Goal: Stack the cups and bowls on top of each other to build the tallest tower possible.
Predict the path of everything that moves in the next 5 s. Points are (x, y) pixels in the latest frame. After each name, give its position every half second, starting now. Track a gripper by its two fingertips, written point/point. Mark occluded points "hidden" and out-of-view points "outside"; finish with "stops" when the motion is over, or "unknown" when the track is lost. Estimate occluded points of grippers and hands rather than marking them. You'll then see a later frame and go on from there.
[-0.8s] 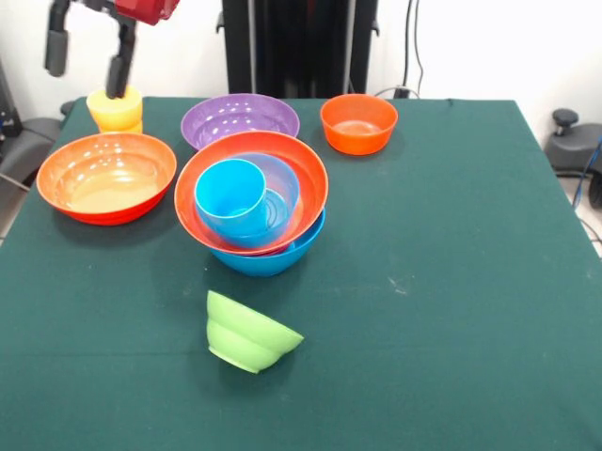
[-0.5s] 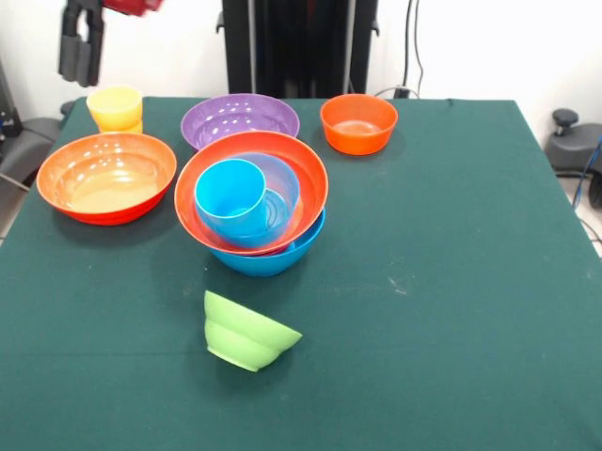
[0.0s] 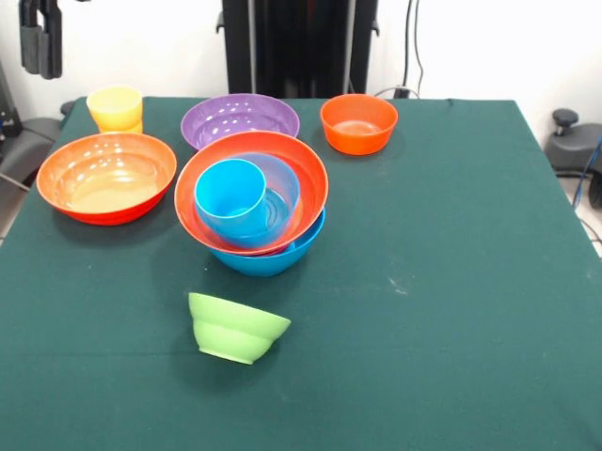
gripper: (43, 75)/(43, 75) (92, 86)/(92, 86) (131, 96)/(82, 81) (138, 105)/(89, 91) (173, 131)/(126, 118) (153, 114)/(111, 102) (140, 150)/(101, 139) (168, 173)/(130, 164) (187, 182)/(152, 175) (185, 179)/(151, 172) (177, 183)/(144, 178)

